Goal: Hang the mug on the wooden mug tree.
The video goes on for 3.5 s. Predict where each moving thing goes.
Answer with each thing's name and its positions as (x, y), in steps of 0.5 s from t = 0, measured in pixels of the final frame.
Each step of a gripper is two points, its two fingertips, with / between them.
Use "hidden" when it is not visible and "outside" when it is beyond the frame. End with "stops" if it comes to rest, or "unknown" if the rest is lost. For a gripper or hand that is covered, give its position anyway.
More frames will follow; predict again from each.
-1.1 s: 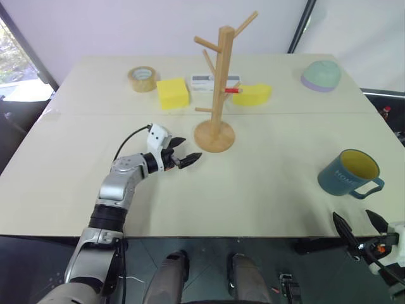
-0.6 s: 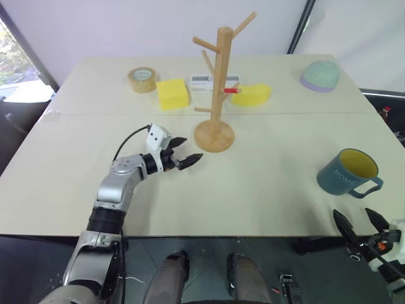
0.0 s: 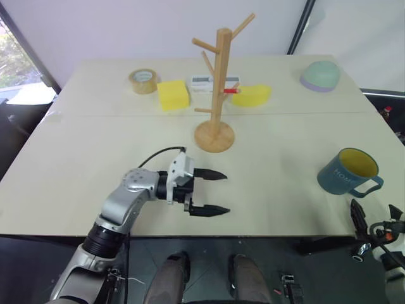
teal mug with yellow interior: (348, 172) (347, 170) (344, 164) (338, 162) (293, 145) (234, 122) (227, 114) (220, 113)
left gripper: (227, 177)/(230, 210) (235, 182)/(236, 218) (233, 181)/(235, 216) (227, 175)/(231, 208) (200, 153)/(208, 180) (174, 124)/(187, 148) (172, 124)/(186, 148) (171, 125)/(185, 148)
right gripper: (353, 199)/(389, 205) (353, 187)/(389, 194) (350, 181)/(386, 187) (346, 176)/(358, 172) (313, 142)/(316, 138) (252, 106)/(254, 102) (243, 98)/(244, 94) (234, 98)/(235, 94)

